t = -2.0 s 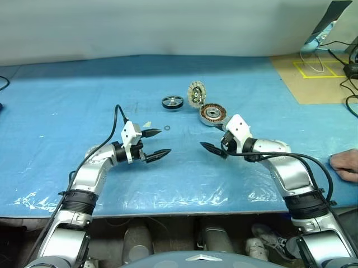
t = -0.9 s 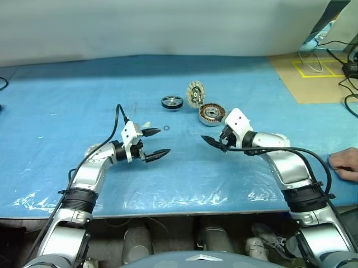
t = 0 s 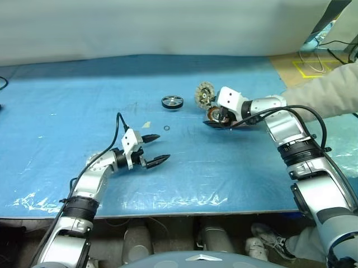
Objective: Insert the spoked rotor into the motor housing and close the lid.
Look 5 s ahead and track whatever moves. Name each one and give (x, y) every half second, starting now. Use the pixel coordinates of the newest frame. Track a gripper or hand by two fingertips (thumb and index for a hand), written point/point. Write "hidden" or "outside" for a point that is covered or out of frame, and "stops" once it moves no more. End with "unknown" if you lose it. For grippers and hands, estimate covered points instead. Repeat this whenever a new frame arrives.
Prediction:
motor housing with copper coils: (219, 116) (252, 139) (254, 140) (254, 140) (254, 139) (253, 136) (244, 138) (221, 147) stops
round motor lid with circuit board: (205, 95) hidden (239, 116) (239, 116) (240, 115) (241, 113) (233, 114) (208, 120) (212, 120) stops
right gripper: (209, 100)/(202, 122) (210, 102)/(204, 125) (240, 122)/(235, 147) (254, 132)/(253, 157) (256, 134)/(256, 156) (256, 135)/(256, 151) (247, 139)/(247, 150) (216, 146)/(215, 154) (206, 144)/(205, 152) (223, 137)/(226, 160) (221, 144)/(225, 163)
human hand on the right: (228, 125)/(223, 113) (265, 151)/(253, 137) (347, 152)/(338, 141) outside outside outside outside outside outside outside outside

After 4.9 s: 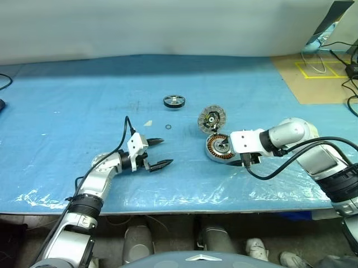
motor housing with copper coils: (221, 148) (220, 147) (201, 144) (196, 143) (196, 143) (197, 143) stops
round motor lid with circuit board: (212, 119) (213, 118) (202, 115) (196, 114) (195, 114) (196, 114) stops
small dark washer: (168, 127) (168, 127) (168, 127) (168, 127) (168, 127) (168, 127) (168, 127) (170, 126) (172, 128) (194, 127) (200, 134)
left gripper: (164, 140)/(173, 160) (165, 138)/(175, 159) (167, 138)/(177, 158) (167, 136)/(177, 158) (163, 123)/(176, 140) (163, 116)/(177, 129) (164, 117)/(178, 128) (168, 122)/(174, 127) (170, 125)/(175, 129) (193, 124)/(196, 131) (200, 131)/(201, 138)
right gripper: (221, 143)/(225, 164) (221, 147)/(223, 162) (201, 144)/(201, 157) (197, 140)/(195, 156) (201, 113)/(193, 130) (207, 112)/(193, 126) (209, 115)/(194, 127) (211, 116)/(196, 128) (212, 115)/(196, 127) (218, 122)/(203, 135) (220, 133)/(207, 148)

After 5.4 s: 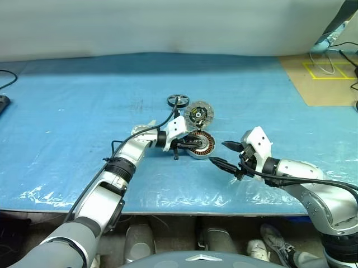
left gripper: (200, 138)/(201, 145) (203, 138)/(204, 145) (204, 139)/(206, 145) (203, 138)/(204, 145) (202, 137)/(204, 147) (200, 133)/(201, 149) (179, 137)/(183, 154) (170, 143)/(174, 159) (166, 147)/(171, 162) (158, 102)/(168, 111) (158, 76)/(170, 82)
right gripper: (221, 143)/(209, 158) (221, 142)/(208, 157) (221, 142)/(208, 156) (222, 141)/(209, 155) (223, 141)/(209, 154) (221, 138)/(207, 152) (204, 137)/(199, 142) (193, 140)/(190, 142) (193, 139)/(191, 142) (198, 132)/(196, 135) (203, 130)/(200, 132)

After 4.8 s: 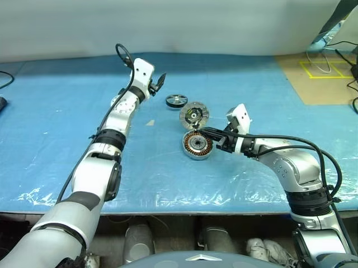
spoked rotor: (177, 102) (181, 101) (181, 101) (181, 101) (181, 102) (183, 102) (186, 103) (190, 105) stops
left gripper: (152, 69)/(166, 73) (166, 87)/(177, 96) (168, 89)/(177, 97) (173, 93)/(180, 99) (177, 101)/(181, 106) (177, 105)/(182, 110) (179, 107)/(183, 111) (177, 109)/(180, 112) (170, 103)/(172, 105) (168, 91)/(171, 93) (162, 96)/(165, 97)
right gripper: (200, 128)/(198, 131) (206, 132)/(204, 135) (208, 133)/(205, 136) (210, 142)/(208, 144) (217, 145)/(215, 148) (220, 147)/(219, 150) (224, 150)/(223, 153) (226, 151)/(224, 153) (225, 140)/(223, 143) (232, 118)/(230, 120) (224, 94)/(221, 100)

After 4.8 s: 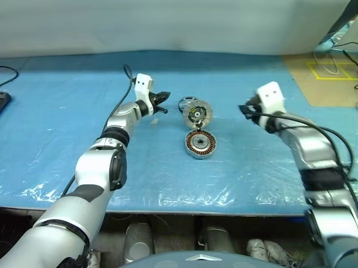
motor housing with copper coils: (200, 144) (201, 143) (198, 141) (198, 141) (197, 143) (195, 149) (196, 149) (196, 149) (197, 151) stops
round motor lid with circuit board: (197, 114) (194, 113) (190, 114) (190, 114) (188, 115) (186, 119) (189, 119) (192, 118) (180, 132) (177, 134) (177, 134)
spoked rotor: (189, 105) (191, 103) (187, 103) (187, 103) (187, 103) (191, 107) (210, 119) (230, 131) (234, 148) (235, 151) (235, 151)
small dark washer: (200, 142) (201, 141) (198, 139) (198, 139) (197, 140) (195, 146) (196, 146) (196, 146) (197, 149) stops
left gripper: (168, 92)/(171, 93) (154, 102)/(157, 103) (158, 103)/(161, 105) (159, 106)/(161, 108) (161, 107)/(163, 109) (164, 109)/(166, 111) (171, 114)/(173, 117) (179, 119)/(180, 122) (163, 144)/(164, 147) (163, 162)/(163, 165) (165, 164)/(165, 166)
right gripper: (241, 105)/(238, 107) (200, 77)/(195, 90) (187, 89)/(183, 99) (187, 99)/(183, 110) (185, 103)/(182, 113) (190, 108)/(188, 115) (212, 118)/(210, 123) (233, 128)/(231, 132) (240, 145)/(237, 152) (243, 147)/(238, 162) (220, 134)/(217, 141)

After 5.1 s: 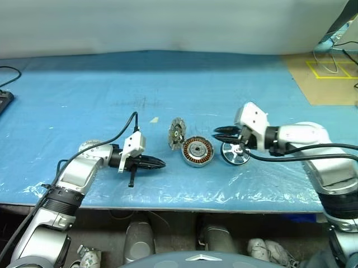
motor housing with copper coils: (197, 152) (196, 152) (193, 153) (188, 154) (189, 157) stops
round motor lid with circuit board: (177, 134) (175, 134) (176, 132) (184, 126) stops
small dark washer: (197, 149) hidden hidden (187, 152) (189, 155) stops
right gripper: (214, 130)/(211, 136) (189, 141)/(187, 147) (177, 142)/(176, 147) (176, 132)/(175, 136) (178, 135)/(176, 139) (186, 145)/(184, 149) (198, 143)/(196, 147) (240, 136)/(236, 153) (234, 140)/(234, 151) (233, 139)/(232, 156) (232, 140)/(234, 157)

